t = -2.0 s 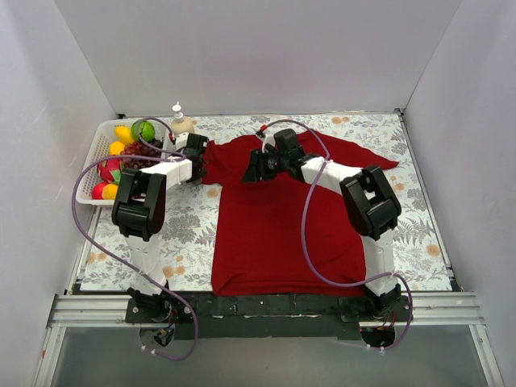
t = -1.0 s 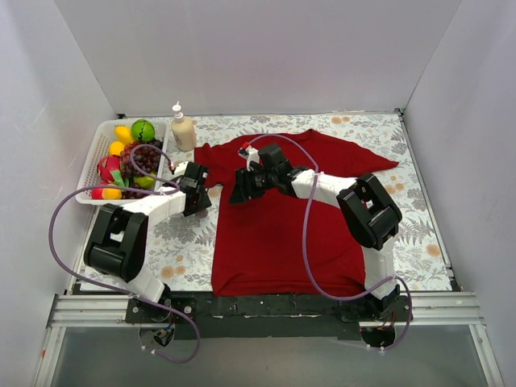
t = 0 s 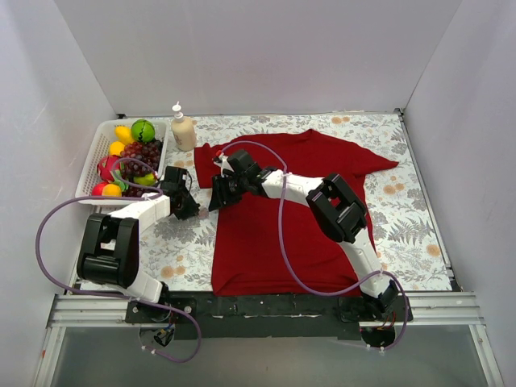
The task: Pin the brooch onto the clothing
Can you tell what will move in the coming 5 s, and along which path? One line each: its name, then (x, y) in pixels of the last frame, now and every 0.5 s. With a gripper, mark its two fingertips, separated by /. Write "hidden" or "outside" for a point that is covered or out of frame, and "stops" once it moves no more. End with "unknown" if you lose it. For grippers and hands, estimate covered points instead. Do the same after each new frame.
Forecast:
round silver brooch: (203, 213) (206, 212) (206, 212) (206, 212) (207, 212) (220, 200) (245, 169) (253, 176) (246, 190) (236, 192) (235, 193)
robot's left gripper: (194, 213)/(196, 212) (197, 211)/(198, 211) (198, 211)/(200, 210) (200, 209)/(201, 208) (199, 209)/(201, 208) (186, 190)/(200, 180) (179, 179)/(203, 166) (178, 179)/(203, 166) (180, 177)/(204, 165) (199, 174)/(220, 167) (224, 182)/(230, 181)
robot's right gripper: (209, 210)/(215, 208) (210, 213)/(215, 212) (210, 212)/(215, 211) (208, 211)/(212, 211) (212, 210)/(212, 210) (223, 202)/(223, 202) (246, 168)/(246, 168) (256, 178)/(256, 178) (247, 198)/(247, 198) (235, 197)/(235, 197) (234, 197)/(234, 197)

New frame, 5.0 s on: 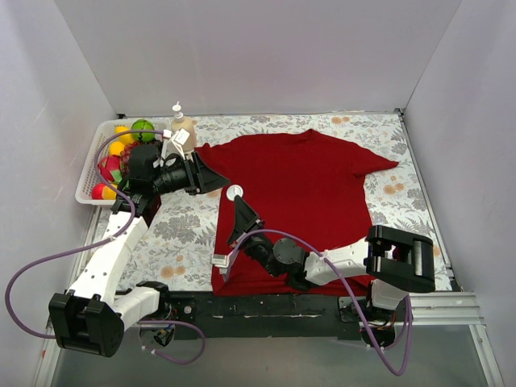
round silver brooch: (235, 193) (235, 190) (235, 189) (231, 176) (227, 171) (225, 176) (227, 185) (229, 194) stops
robot's left gripper: (223, 181)/(229, 181) (228, 191)/(231, 191) (230, 188)/(230, 188) (227, 176)/(228, 176) (223, 169)/(223, 169) (221, 174)/(221, 174) (222, 182)/(222, 182) (224, 192)/(225, 192) (226, 197)/(226, 197) stops
robot's right gripper: (234, 197)/(234, 197) (233, 194)/(233, 194) (233, 194)/(233, 194) (237, 195)/(234, 191) (259, 193)/(266, 183) (267, 184)/(282, 173) (270, 178)/(289, 158) (257, 199)/(262, 180) (248, 192)/(248, 182) (236, 196)/(235, 192) (234, 194)/(234, 194)

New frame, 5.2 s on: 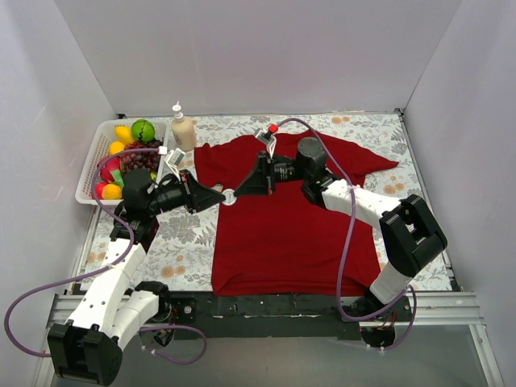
round silver brooch: (229, 197) (230, 197) (235, 203) (237, 204) (236, 202) (236, 198) (237, 196) (239, 196) (240, 195) (241, 192) (240, 190)
robot's left gripper: (225, 196)/(226, 196) (220, 193)/(230, 199) (223, 196)/(229, 200) (229, 198)/(233, 201) (235, 204)/(236, 204) (232, 197)/(232, 197) (237, 199)/(238, 199) (237, 197)/(237, 198) (229, 191)/(235, 197) (236, 192)/(237, 194) (236, 192)/(236, 192)
robot's right gripper: (233, 193)/(233, 193) (234, 191)/(234, 191) (240, 198)/(240, 198) (240, 200)/(240, 200) (240, 198)/(240, 198) (243, 202)/(241, 187) (239, 198)/(238, 186) (237, 192)/(237, 192) (239, 192)/(239, 192) (240, 189)/(240, 189) (245, 195)/(244, 181)

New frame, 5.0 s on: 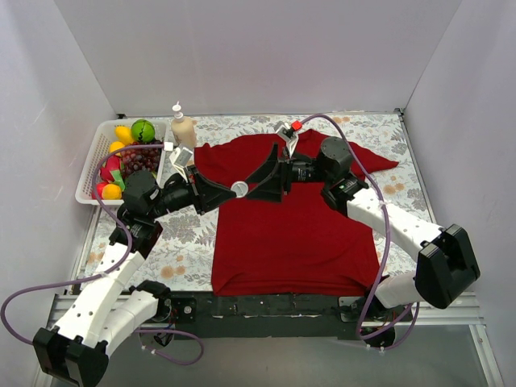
round silver brooch: (239, 189) (239, 189) (239, 189) (238, 188) (237, 187) (236, 180) (240, 180) (244, 183) (249, 183) (254, 182) (254, 178)
robot's left gripper: (236, 192)/(236, 192) (236, 192)/(236, 192) (235, 192)/(236, 193) (236, 192)/(236, 193) (236, 190)/(236, 190) (235, 185)/(235, 185) (240, 184)/(241, 185) (244, 187)/(244, 188) (250, 191)/(250, 192) (252, 188)/(253, 189) (251, 183)/(252, 184)
robot's right gripper: (245, 195)/(245, 181) (242, 193)/(242, 185) (241, 191)/(240, 187) (239, 189)/(239, 188) (238, 187)/(238, 187) (236, 183)/(236, 183) (240, 182)/(240, 182) (243, 186)/(243, 186) (247, 190)/(249, 188) (257, 198)/(264, 173) (267, 192)/(278, 164)

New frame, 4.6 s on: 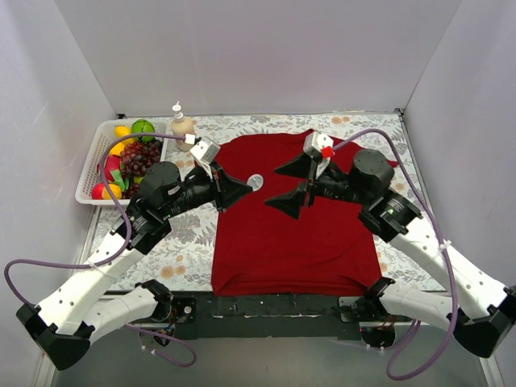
round silver brooch: (255, 182) (253, 176) (250, 167) hidden hidden hidden hidden hidden hidden hidden hidden
robot's left gripper: (252, 186)/(252, 187) (250, 183)/(251, 183) (247, 170)/(248, 170) (241, 166)/(242, 166) (241, 170)/(242, 170) (245, 172)/(246, 173) (247, 171)/(248, 171) (247, 167)/(248, 167) (248, 167)/(249, 168) (249, 169)/(249, 170) (251, 172)/(252, 172)
robot's right gripper: (264, 199)/(273, 171) (266, 192)/(277, 165) (265, 192)/(279, 169) (285, 195)/(306, 182) (297, 195)/(318, 186) (299, 195)/(320, 186) (303, 195)/(324, 188) (307, 195)/(328, 190) (312, 196)/(333, 192) stops

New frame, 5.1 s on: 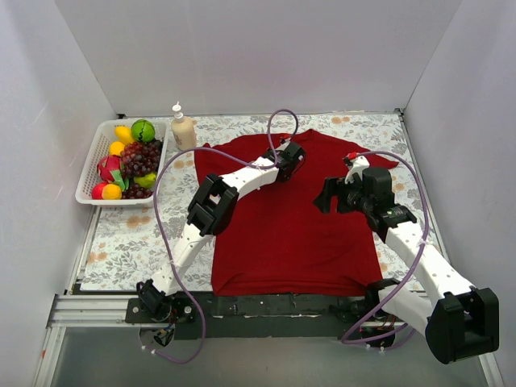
robot's left gripper: (252, 172)/(253, 173) (266, 170)/(267, 170) (264, 173)/(265, 173) (267, 166)/(268, 166) (259, 160)/(260, 160) (266, 167)/(267, 167) (273, 167)/(274, 168) (274, 157)/(275, 157) (263, 160)/(264, 161) (264, 166)/(264, 166) (262, 165)/(263, 166)
robot's right gripper: (314, 200)/(335, 197) (315, 202)/(336, 198) (313, 204)/(333, 201) (312, 205)/(331, 202) (311, 206)/(330, 203) (311, 206)/(330, 203) (310, 206)/(330, 203) (309, 207)/(329, 203) (307, 205)/(326, 204) (305, 193)/(323, 193) (307, 188)/(327, 189)

